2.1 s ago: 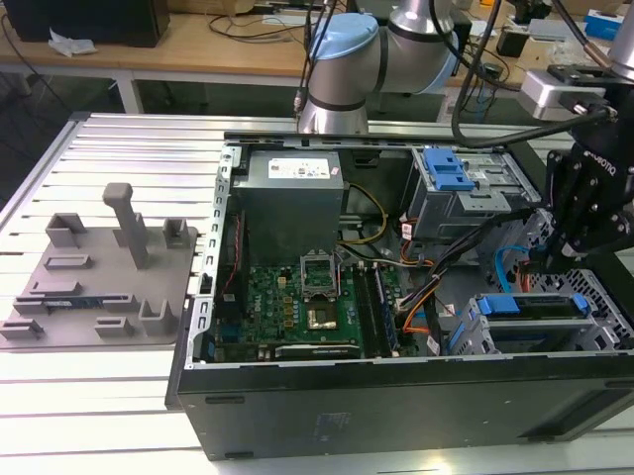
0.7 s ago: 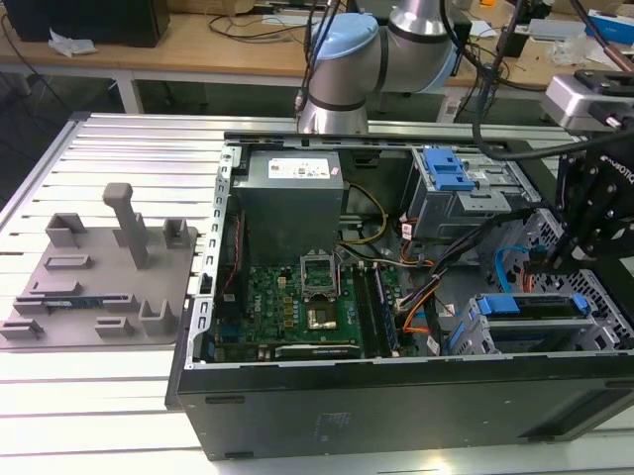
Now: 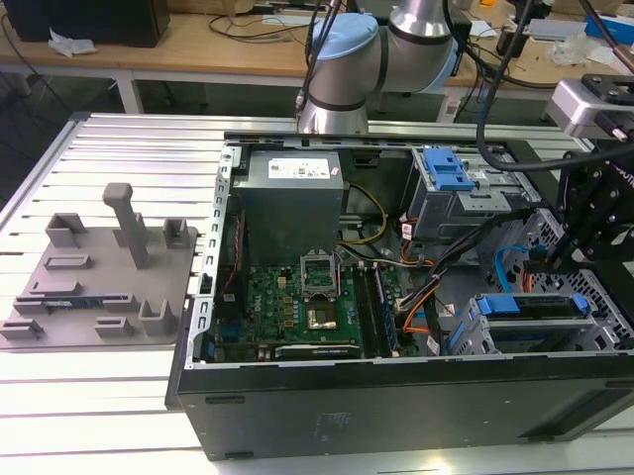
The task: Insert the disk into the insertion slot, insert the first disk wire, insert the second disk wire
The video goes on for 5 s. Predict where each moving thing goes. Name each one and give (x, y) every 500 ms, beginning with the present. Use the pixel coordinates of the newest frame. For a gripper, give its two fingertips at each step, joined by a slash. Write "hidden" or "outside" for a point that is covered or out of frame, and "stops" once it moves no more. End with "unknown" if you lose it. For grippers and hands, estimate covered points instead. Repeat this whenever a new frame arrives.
gripper: (563, 262)/(566, 268) (563, 262)/(566, 268) (563, 262)/(566, 268) (561, 263)/(565, 268) (564, 264)/(567, 270) (566, 269)/(569, 275) (566, 270)/(569, 276) (566, 271)/(569, 277) (566, 274)/(570, 279) stops

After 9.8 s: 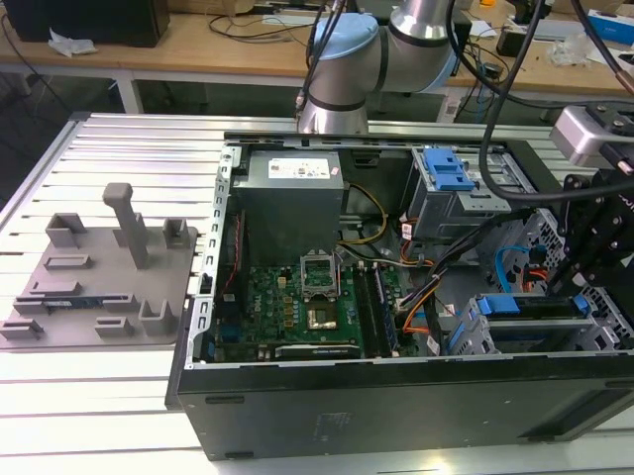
gripper: (564, 285)/(567, 291) (563, 286)/(567, 291) (563, 286)/(566, 292) (562, 287)/(565, 293) (562, 288)/(565, 294) (561, 289)/(564, 295) (561, 290)/(564, 295) (560, 291)/(563, 296) (559, 292)/(562, 298) (555, 284)/(567, 306) (564, 272)/(577, 294)

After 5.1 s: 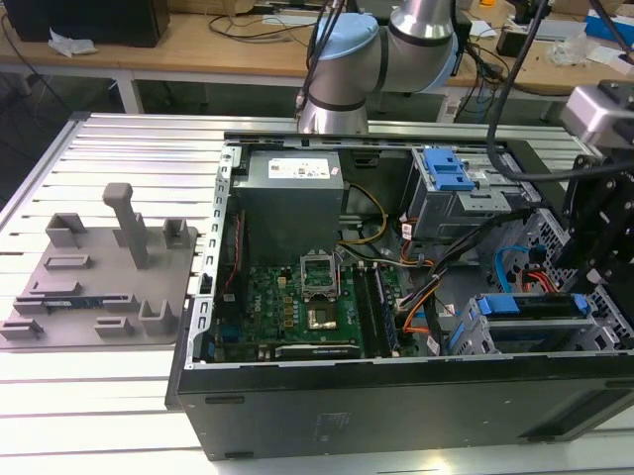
gripper: (567, 267)/(580, 289) (569, 264)/(582, 286) (568, 264)/(582, 286) (568, 264)/(582, 286) (566, 261)/(581, 283) (569, 260)/(585, 278) (555, 250)/(571, 267) (554, 244)/(570, 260) (543, 245)/(559, 261) (540, 250)/(555, 266) (532, 251)/(547, 266)

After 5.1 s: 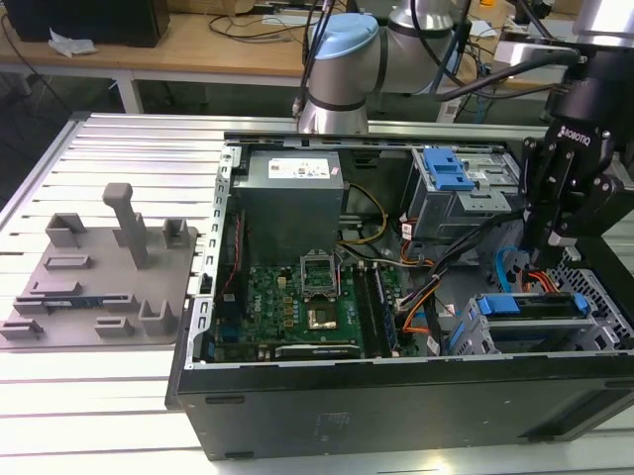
gripper: (532, 250)/(546, 265) (532, 246)/(546, 261) (534, 247)/(548, 261) (534, 248)/(547, 261) (537, 251)/(546, 260) (536, 251)/(545, 261) (534, 253)/(541, 261) (536, 256)/(539, 259) (536, 256)/(538, 259) (531, 252)/(534, 256) (531, 255)/(533, 259)

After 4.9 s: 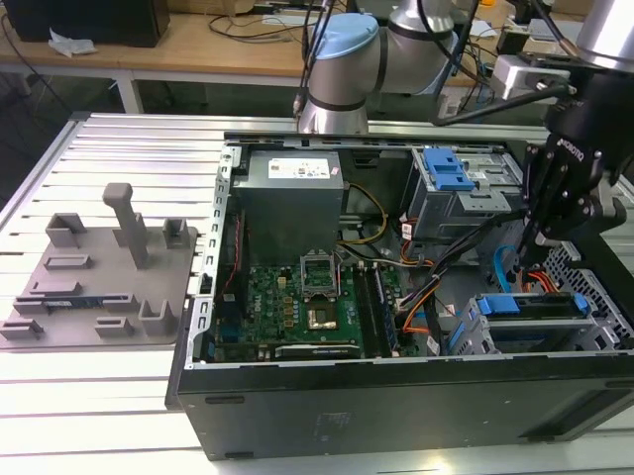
gripper: (531, 255)/(533, 259) (532, 256)/(534, 260) (535, 259)/(537, 263) (536, 263)/(539, 268) (535, 263)/(538, 268) (541, 267)/(544, 272) (543, 269)/(546, 274) (544, 270)/(547, 275) (544, 271)/(547, 277) (545, 273)/(548, 279) (545, 278)/(548, 284)

